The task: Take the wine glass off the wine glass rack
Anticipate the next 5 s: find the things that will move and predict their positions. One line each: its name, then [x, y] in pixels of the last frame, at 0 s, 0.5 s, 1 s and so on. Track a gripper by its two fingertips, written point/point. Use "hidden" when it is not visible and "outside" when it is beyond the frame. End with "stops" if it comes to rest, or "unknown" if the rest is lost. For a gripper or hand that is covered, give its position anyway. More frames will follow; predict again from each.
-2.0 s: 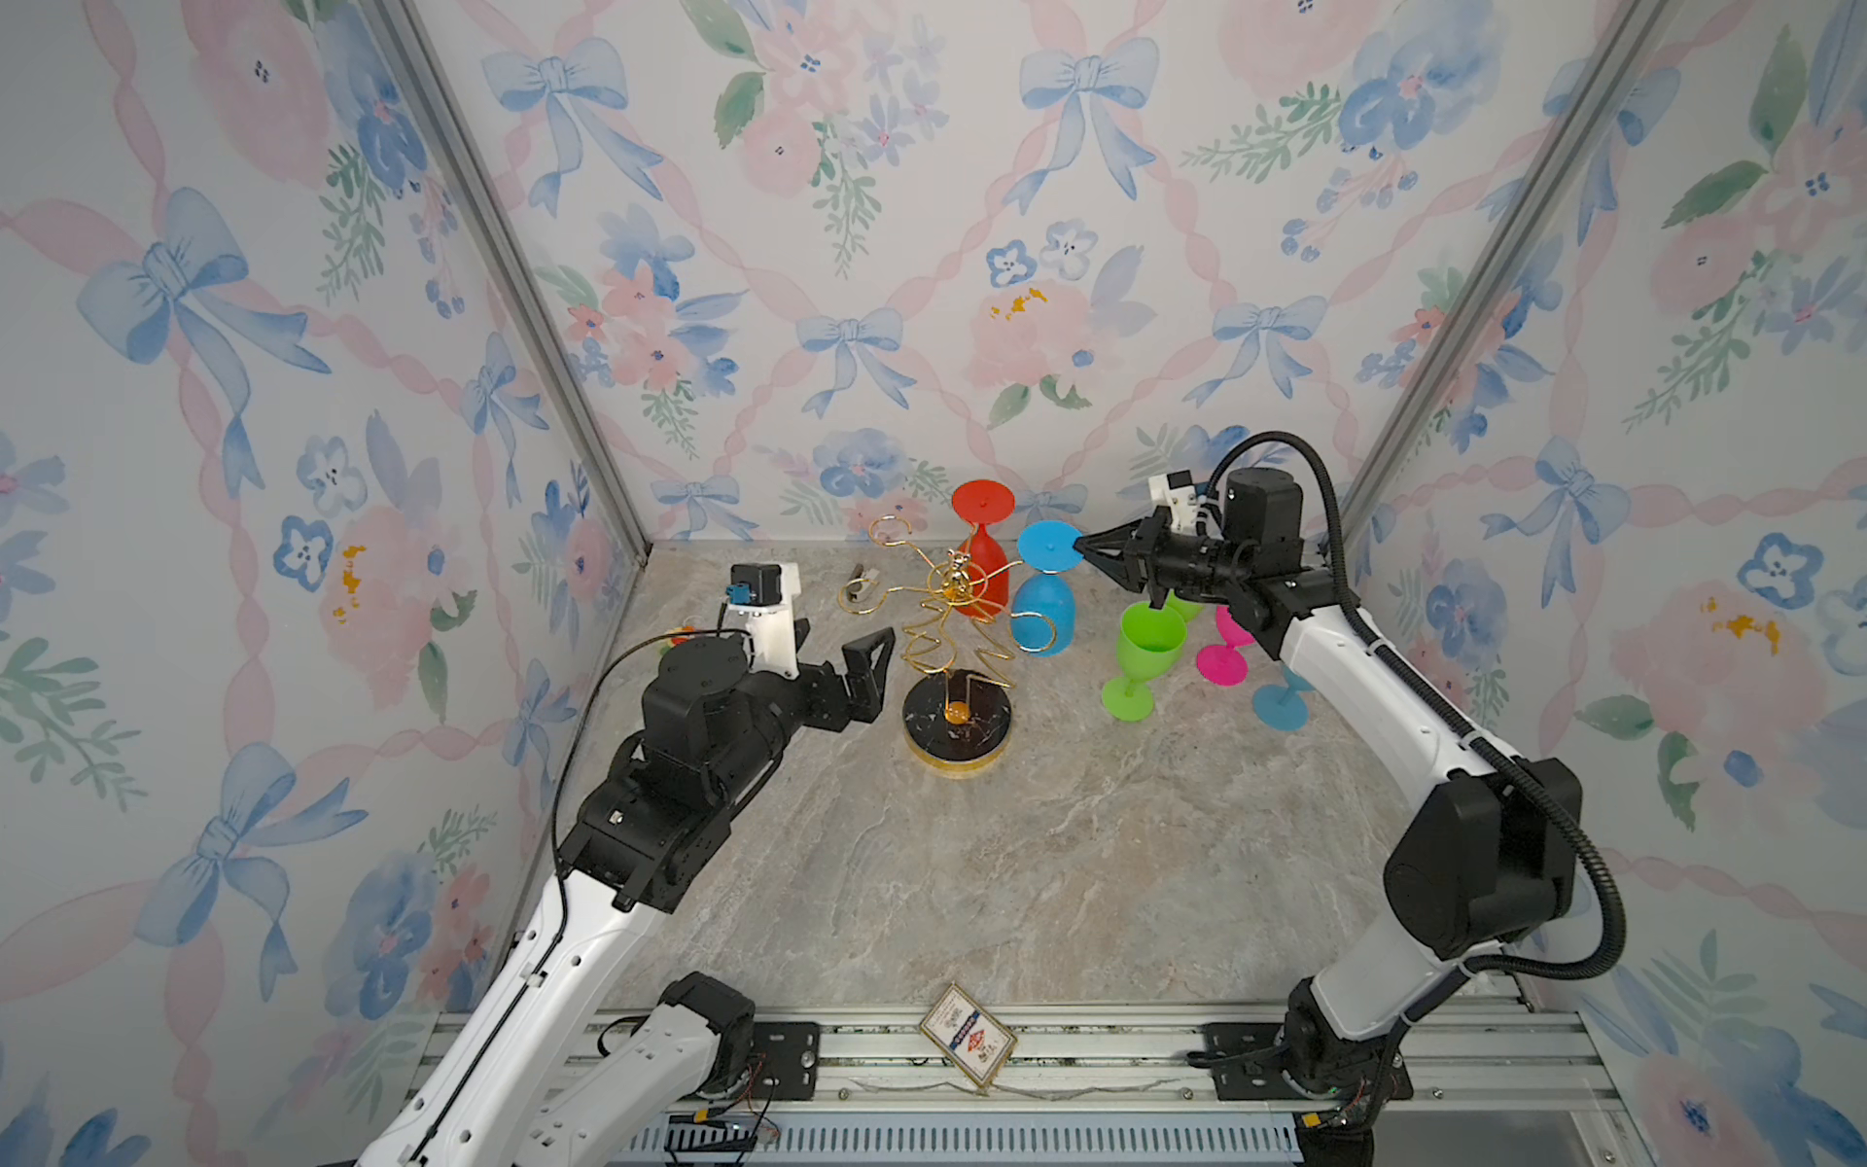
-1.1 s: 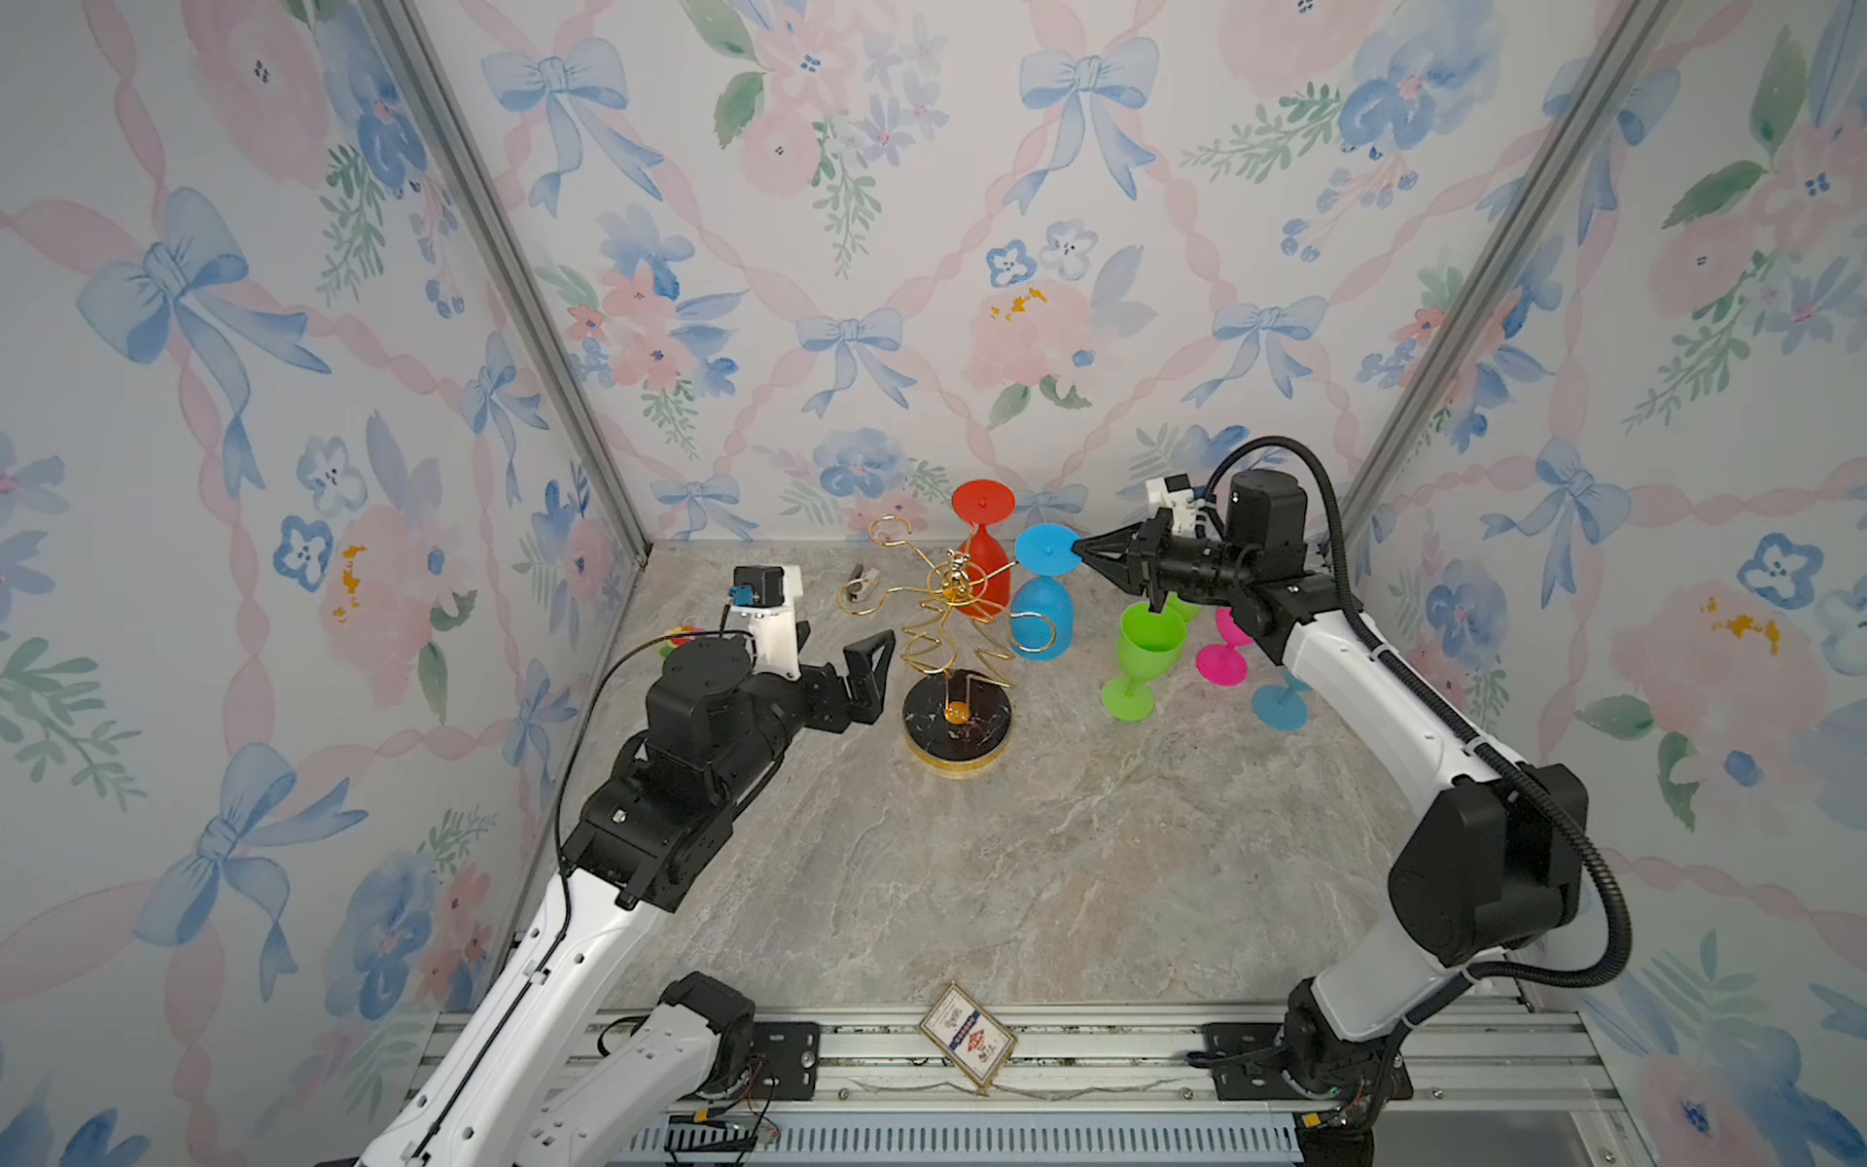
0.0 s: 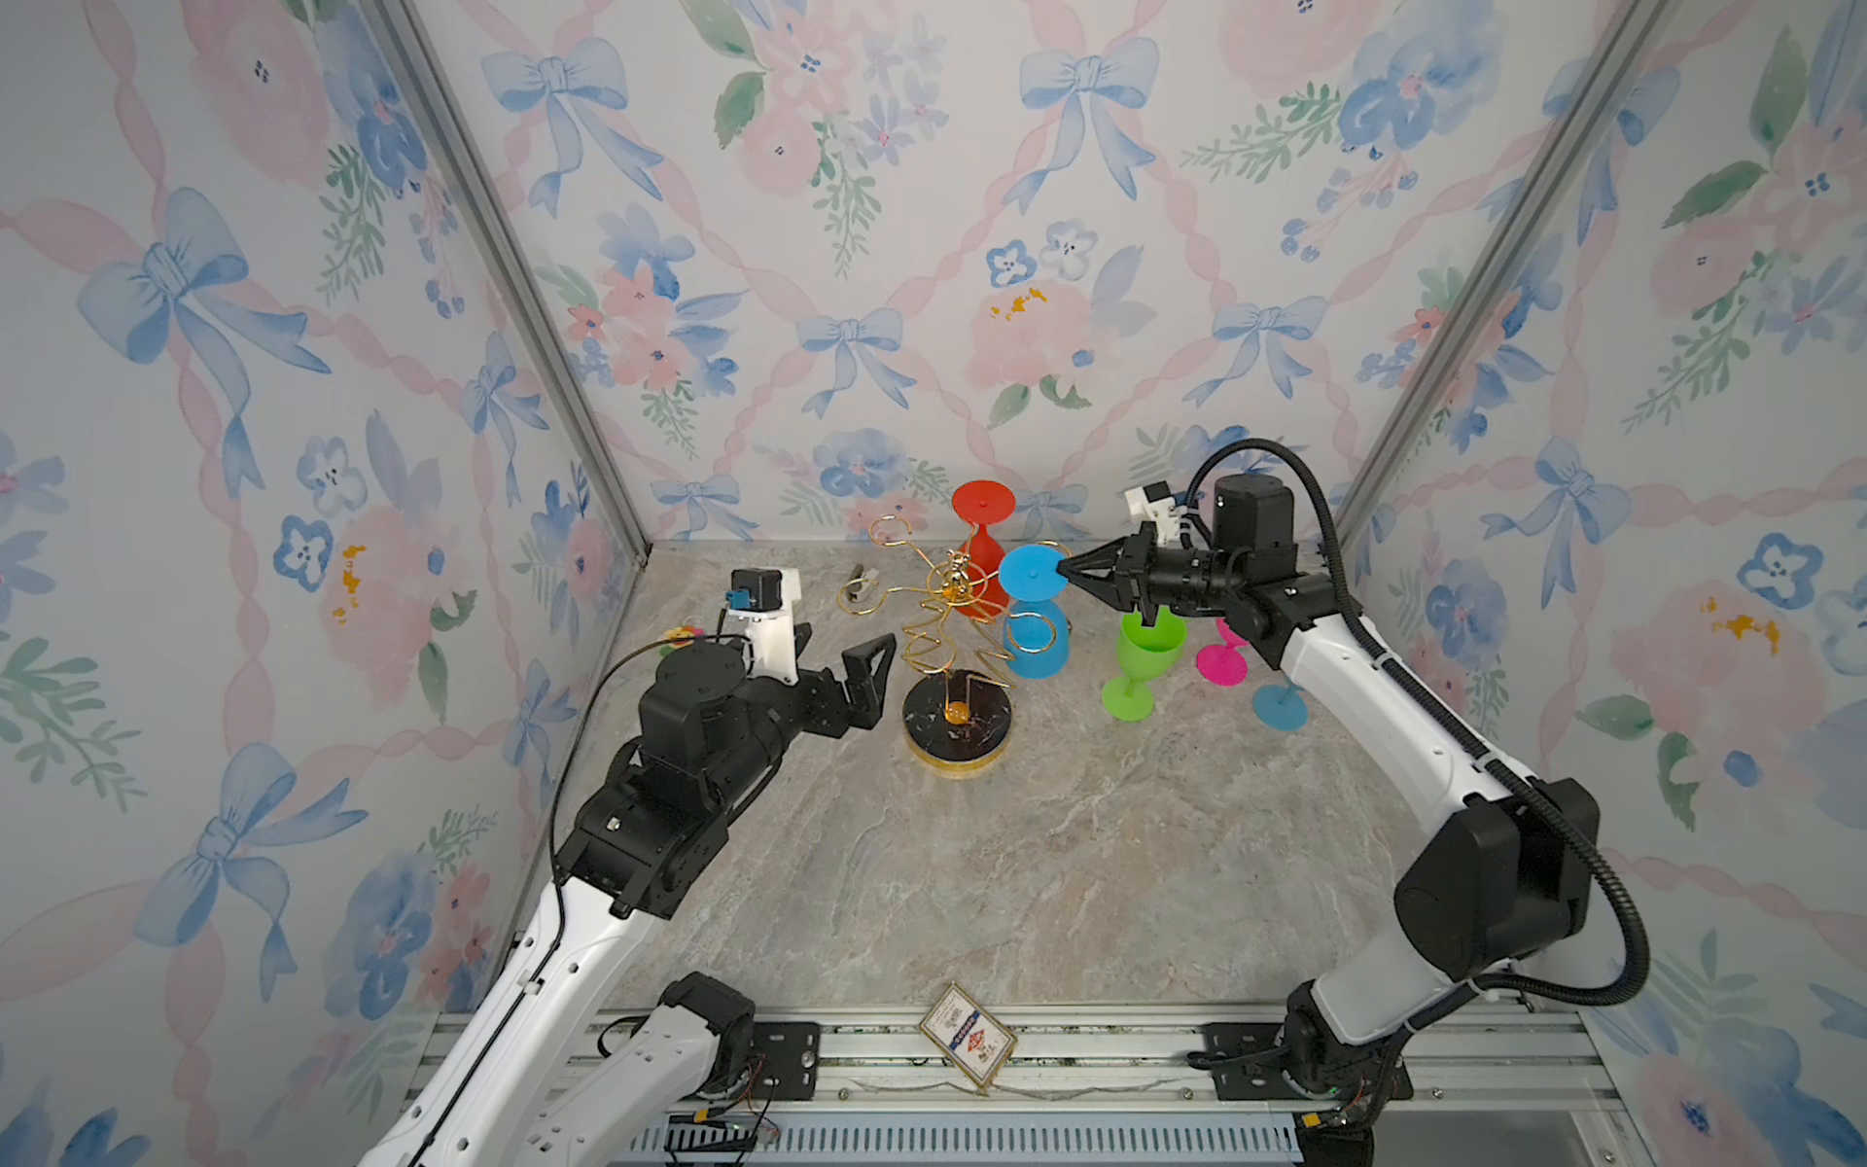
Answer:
blue wine glass: [1036, 616] [1077, 627] [1129, 659] [1134, 647] [1140, 635] [1123, 645] stops
robot's left gripper: [810, 630]/[891, 641] [839, 621]/[915, 638] [882, 613]/[948, 633] [935, 614]/[981, 634] [1049, 659]/[1071, 690] [1071, 668]/[1087, 697] [1086, 679]/[1095, 697] stops
robot's right gripper: [1059, 568]/[1059, 569] [1107, 579]/[1107, 580] [1146, 622]/[1147, 622] [1205, 625]/[1206, 625] [1180, 648]/[1181, 647] [1155, 663]/[1156, 663] [1145, 663]/[1145, 662] [1144, 663]/[1144, 663] [1144, 663]/[1145, 661] [1140, 688]/[1159, 661] [1210, 683]/[1243, 649]

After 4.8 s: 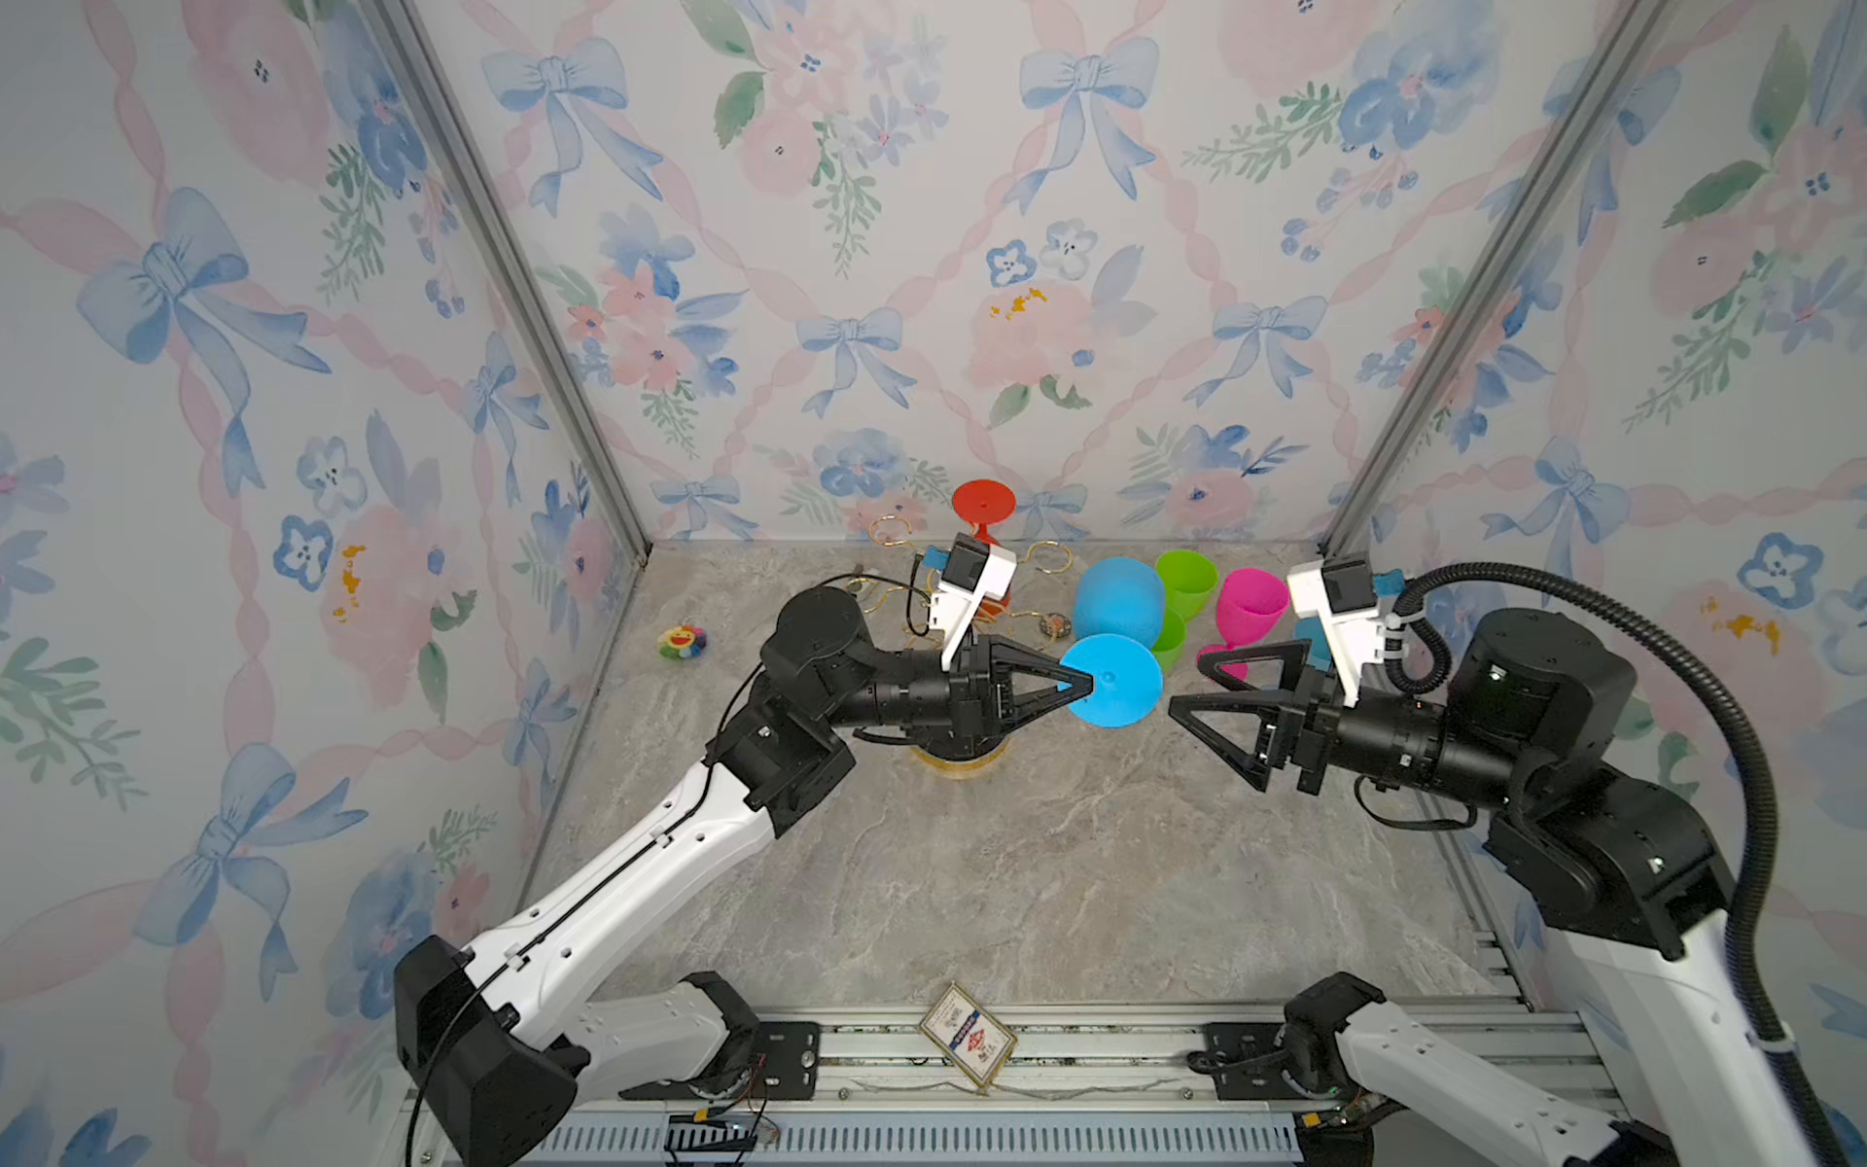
blue wine glass: [1117, 633] [1123, 650] [1129, 667] [1119, 718] [1111, 747] stops
robot's left gripper: [1088, 681]/[1088, 684] [1067, 703]/[1068, 708] [1126, 780]/[1128, 785] [1101, 805]/[1102, 809] [1075, 832]/[1075, 835] [1063, 840]/[1062, 842] [1057, 830]/[1056, 832] [1063, 830]/[1062, 832] [1063, 827]/[1062, 829] [1056, 825]/[1055, 826] [1052, 821]/[1044, 831]
robot's right gripper: [1173, 702]/[1200, 663] [1233, 619]/[1278, 628] [1228, 616]/[1265, 653] [1226, 614]/[1261, 664] [1212, 658]/[1246, 705] [1173, 668]/[1193, 685] [1166, 696]/[1189, 708] [1164, 711]/[1183, 721] [1157, 735]/[1170, 741] [1165, 741]/[1168, 743] [1167, 747]/[1169, 748]

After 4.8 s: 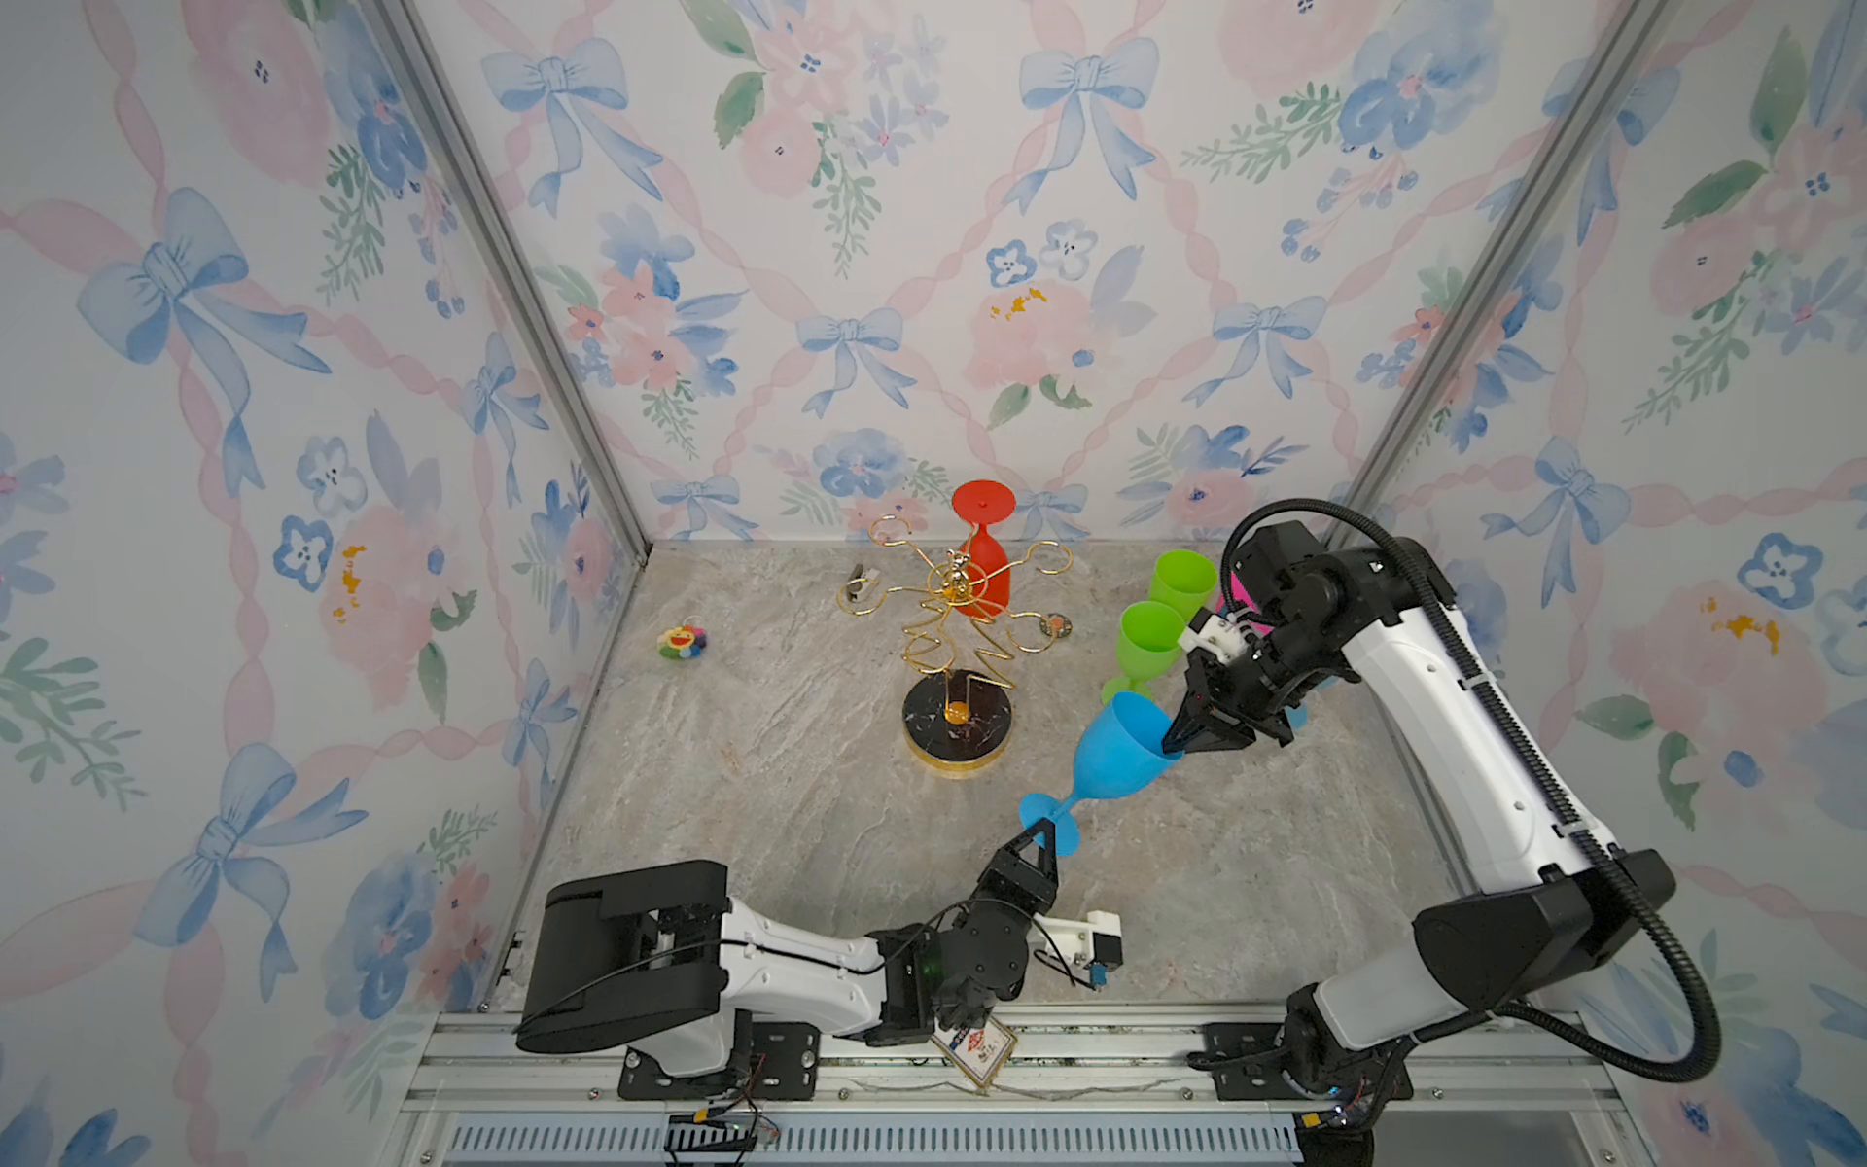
blue wine glass: [1109, 764] [1135, 751] [1161, 738] [1228, 744] [1260, 715] [1252, 702] [1244, 690] stops
robot's left gripper: [1051, 823]/[1045, 830] [1054, 819]/[1041, 835] [1048, 801]/[1034, 839] [1027, 735]/[1073, 809] [990, 688]/[1074, 762] [940, 657]/[1038, 715] [946, 662]/[1043, 719] [949, 672]/[1043, 728] [938, 673]/[1033, 728] [938, 682]/[1032, 737] [917, 673]/[1009, 719]
robot's right gripper: [1166, 748]/[1168, 749] [1177, 742]/[1178, 743] [1217, 731]/[1219, 732] [1285, 742]/[1286, 743] [1310, 720]/[1312, 721] [1301, 694]/[1303, 695] [1288, 684]/[1289, 684] [1278, 677]/[1280, 678] [1272, 676]/[1275, 678] [1257, 667]/[1288, 686] [1244, 636]/[1303, 670]

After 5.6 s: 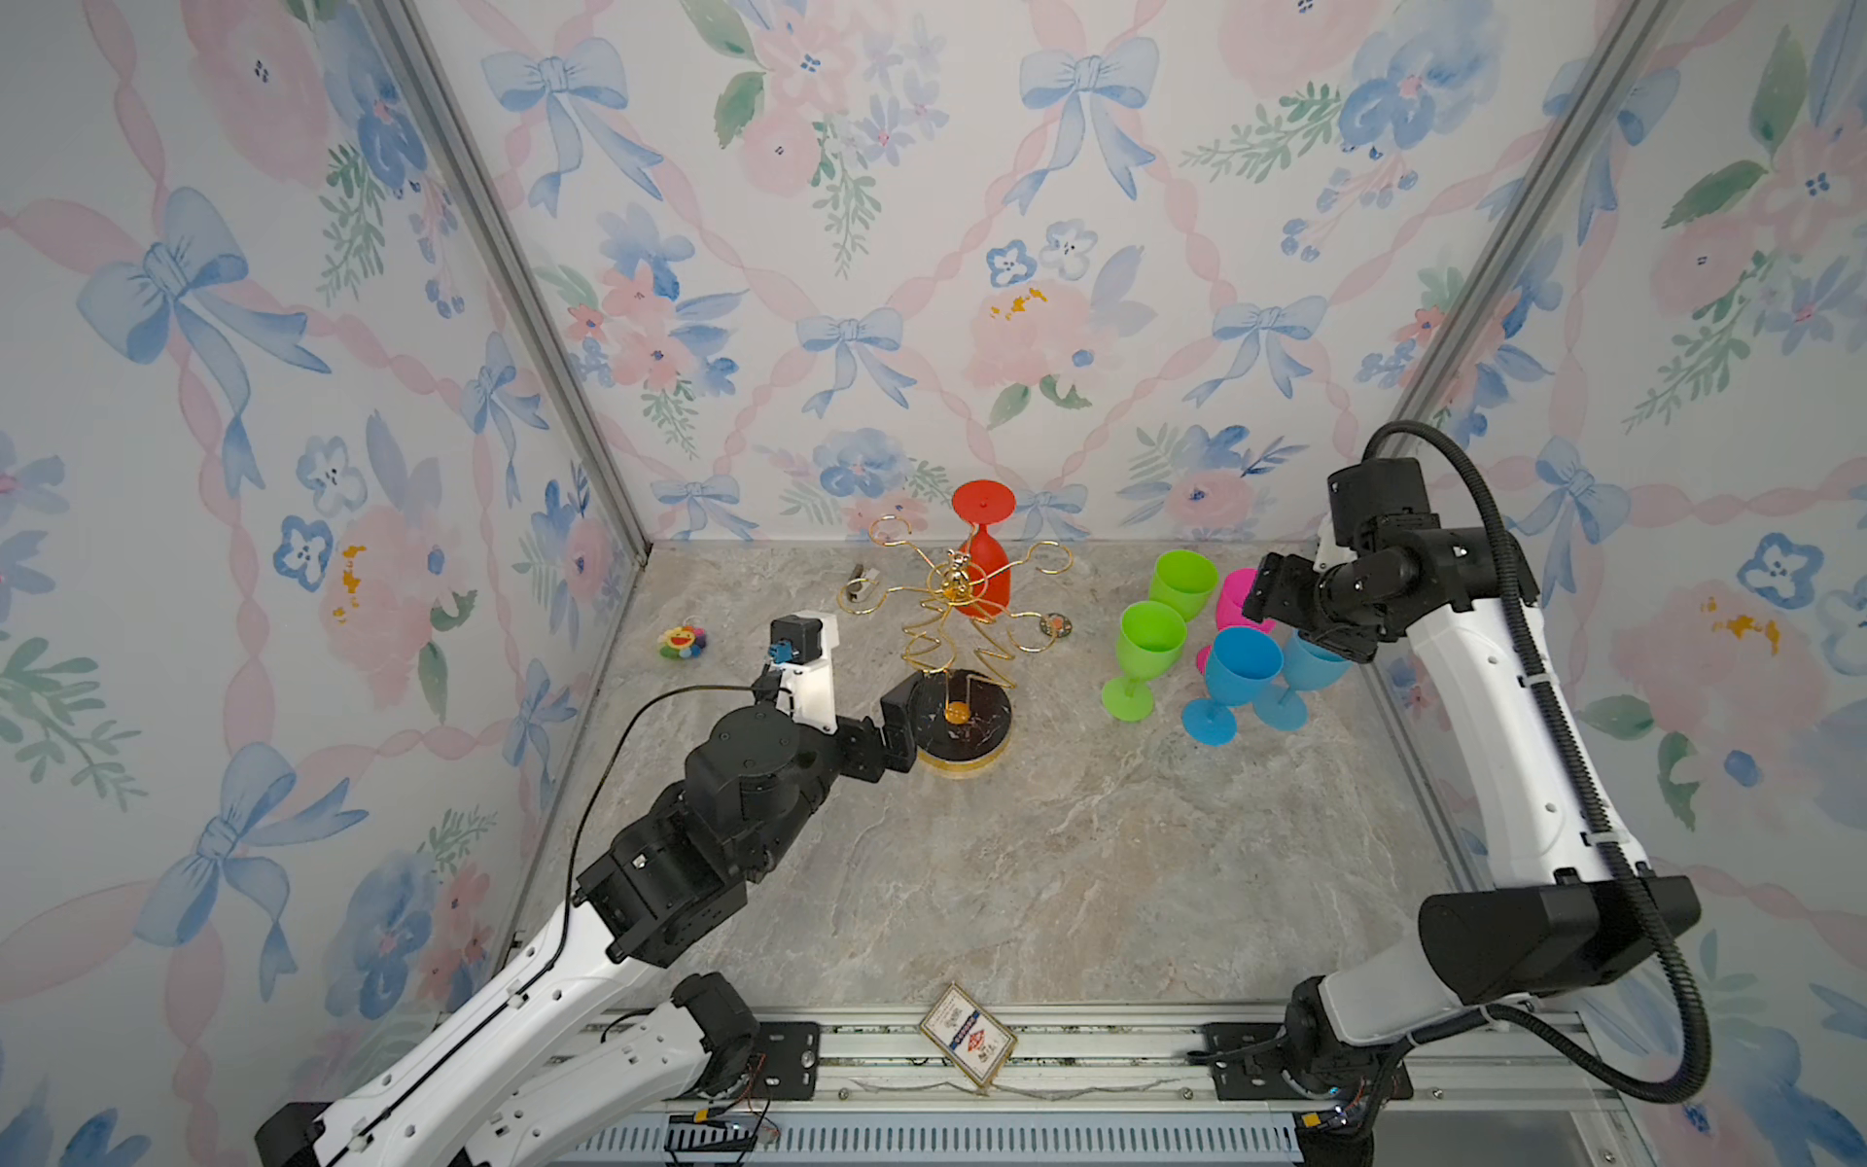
robot's left gripper: [831, 660]/[920, 676] [804, 655]/[890, 662] [799, 654]/[883, 660] stops
robot's right gripper: [1246, 604]/[1314, 632] [1154, 544]/[1193, 563] [1078, 505]/[1095, 523] [1025, 485]/[1034, 500] [1009, 492]/[1015, 506] [999, 490]/[1002, 502] [1000, 496]/[1001, 499] [1000, 500]/[1000, 501] [1003, 502]/[1003, 503] [1009, 495]/[1009, 496] [1001, 509]/[1001, 510]

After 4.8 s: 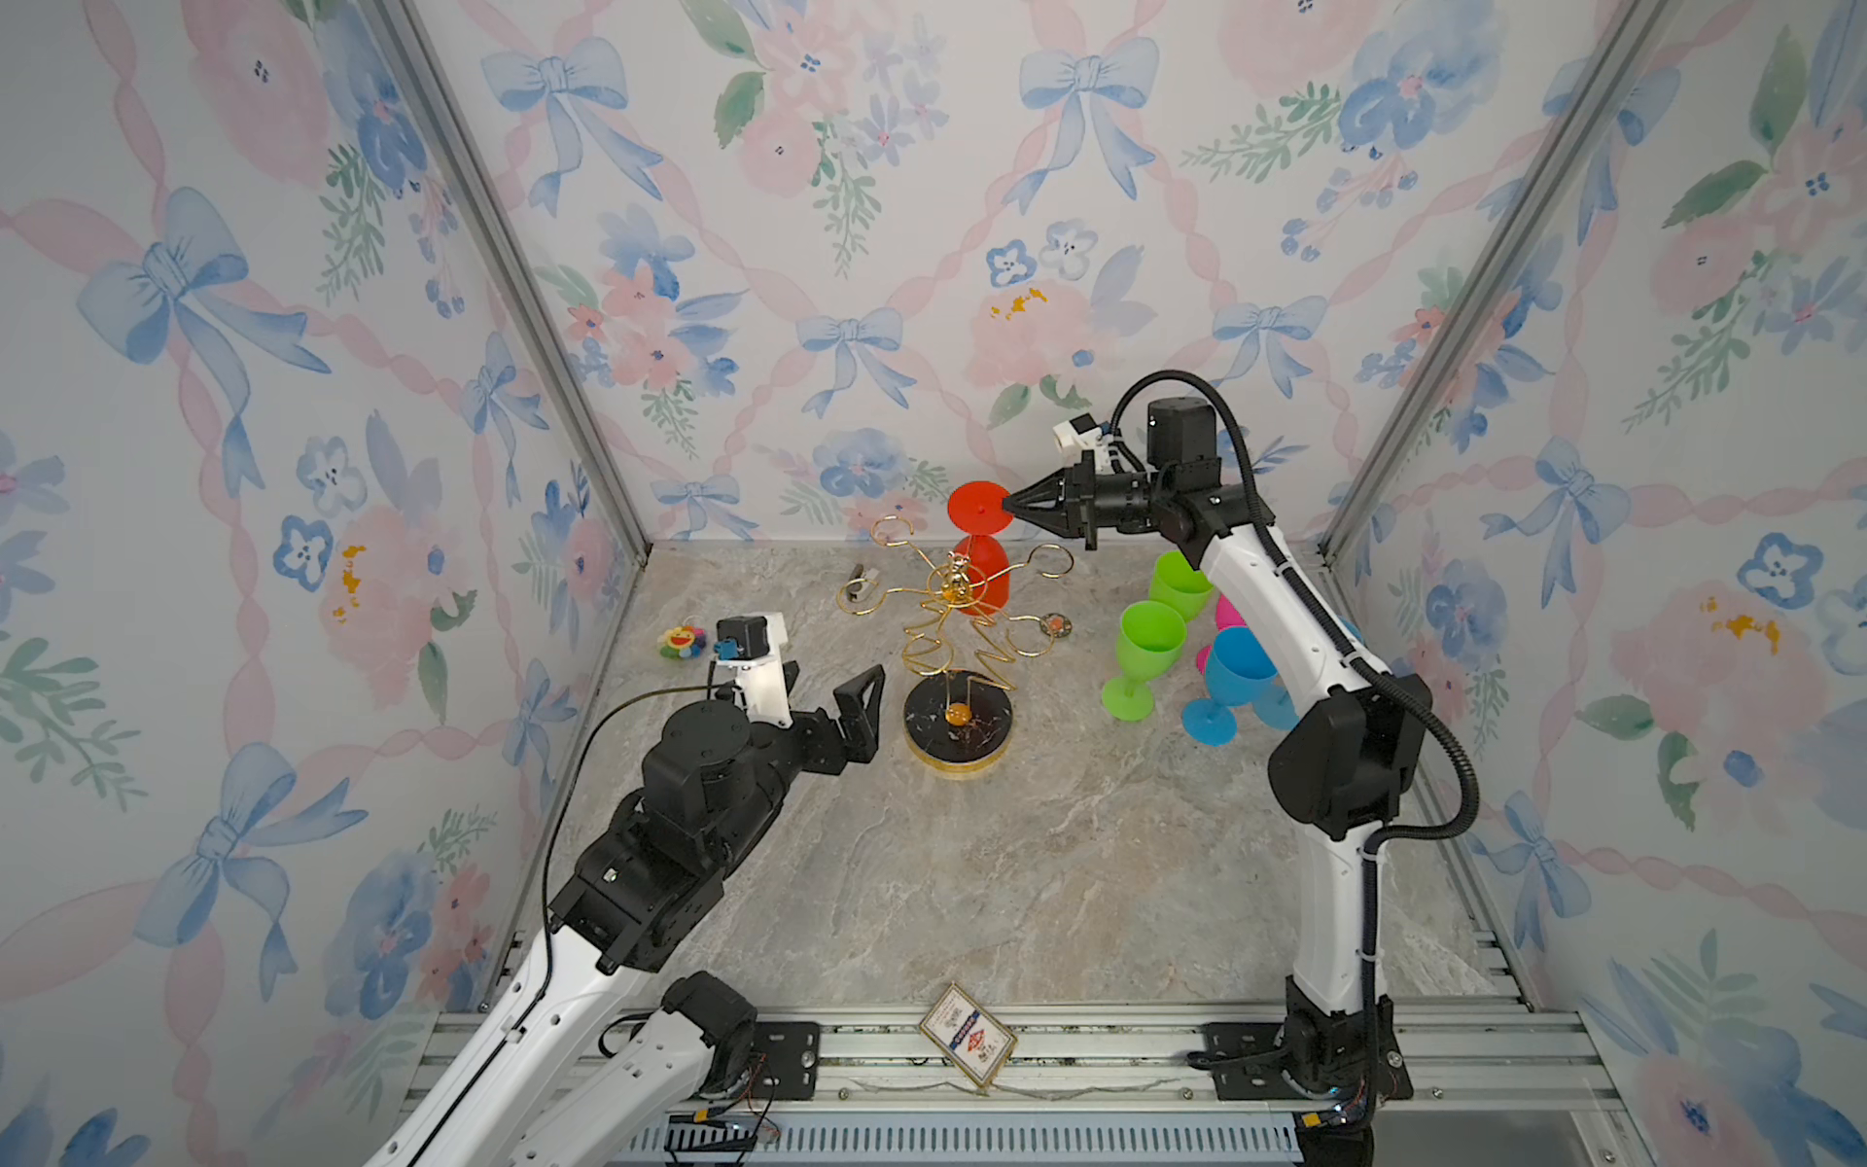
red wine glass: [980, 551] [988, 564] [1060, 561] [1133, 541] [1148, 566] [1100, 601] [1090, 613] [1082, 624] [1090, 632] [1106, 642] [1117, 649]
robot's left gripper: [797, 667]/[879, 671] [795, 668]/[878, 673] [829, 658]/[907, 669] [862, 639]/[935, 654] [932, 617]/[984, 643] [1011, 624]/[1035, 656] [1043, 644]/[1057, 668] [1058, 659]/[1062, 668] [1066, 670]/[1067, 671] [1077, 674]/[1078, 676] [1082, 670]/[1082, 672]
robot's right gripper: [1003, 505]/[1003, 506] [1009, 517]/[1009, 518] [1079, 512]/[1079, 513] [1139, 519]/[1140, 519] [1153, 581]/[1154, 581] [1109, 635]/[1110, 634] [1108, 649]/[1108, 648] [1111, 654]/[1112, 653] [1124, 660]/[1124, 659] [1124, 680]/[1147, 648] [1175, 696]/[1221, 656]

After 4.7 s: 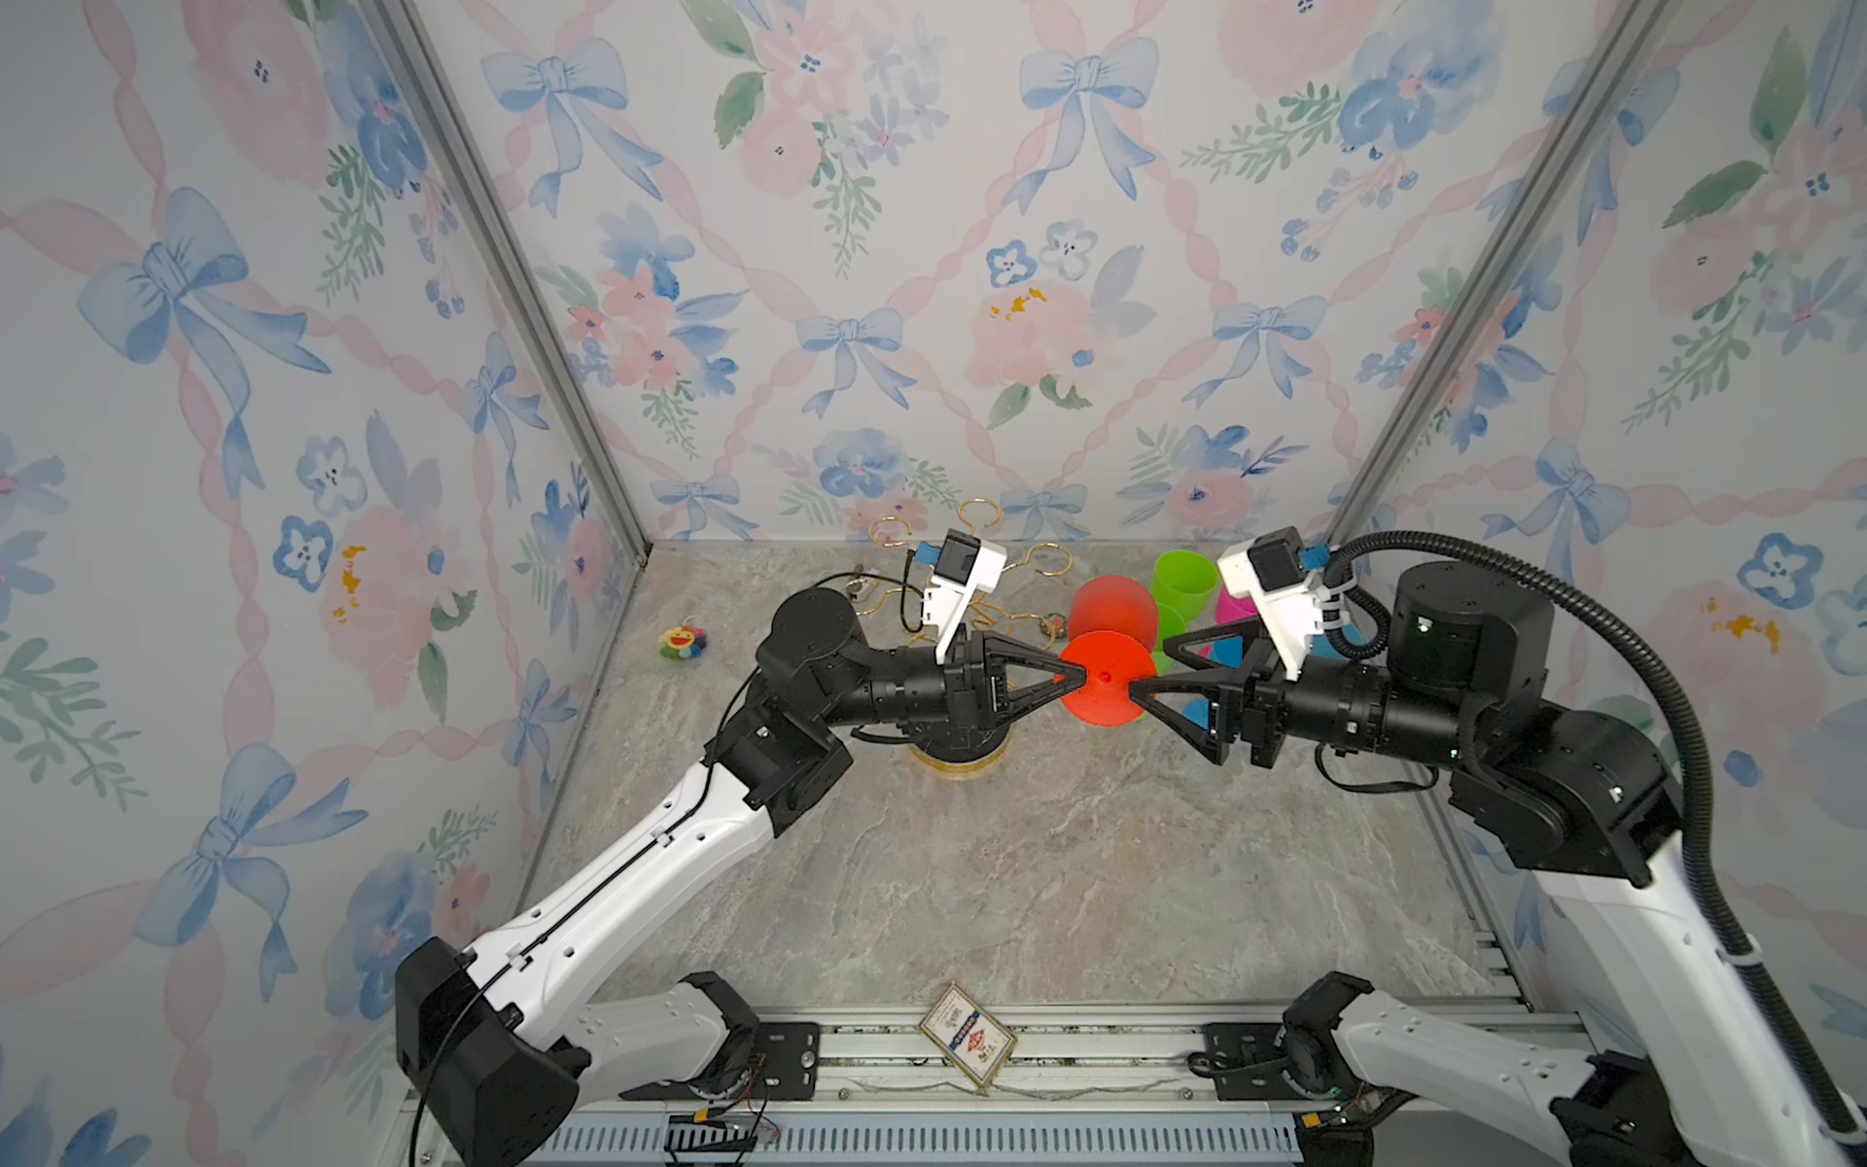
red wine glass: [1111, 645] [1119, 651] [1140, 677] [1122, 708] [1090, 721] [1099, 723] [1098, 728] [1089, 731] [1096, 727] stops
robot's left gripper: [1081, 673]/[1082, 676] [1085, 678]/[1085, 681] [1131, 774]/[1132, 779] [1126, 820]/[1128, 825] [1077, 815]/[1077, 818] [1077, 811]/[1076, 814] [1064, 810]/[1063, 812] stops
robot's right gripper: [1134, 686]/[1167, 646] [1192, 674]/[1246, 649] [1230, 645]/[1294, 666] [1246, 626]/[1302, 660] [1201, 630]/[1250, 661] [1133, 618]/[1177, 634] [1125, 637]/[1161, 648] [1128, 664]/[1159, 672] [1138, 685]/[1159, 691] [1141, 695]/[1153, 698] [1150, 700]/[1153, 701]

